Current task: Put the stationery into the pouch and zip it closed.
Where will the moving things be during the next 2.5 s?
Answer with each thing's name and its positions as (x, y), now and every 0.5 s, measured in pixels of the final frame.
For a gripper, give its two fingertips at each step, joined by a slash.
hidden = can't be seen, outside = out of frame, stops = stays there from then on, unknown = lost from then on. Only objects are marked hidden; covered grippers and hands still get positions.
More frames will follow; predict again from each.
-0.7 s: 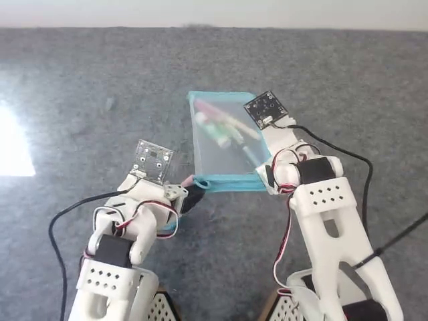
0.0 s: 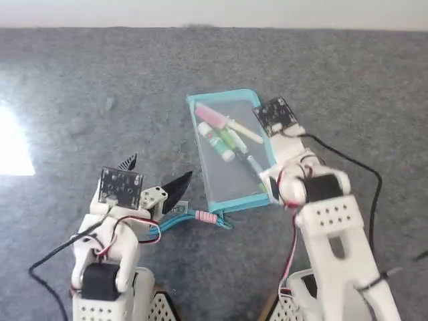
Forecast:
left gripper: (137, 153)/(193, 171) (141, 157)/(195, 173) (146, 181)/(195, 197) (146, 185)/(195, 203) (146, 189)/(194, 209) (146, 193)/(194, 215)
right gripper: (267, 127)/(276, 125) (293, 163)/(300, 161) (301, 188)/(306, 187) (301, 190)/(306, 189) (301, 192)/(306, 191) (301, 194)/(306, 193)

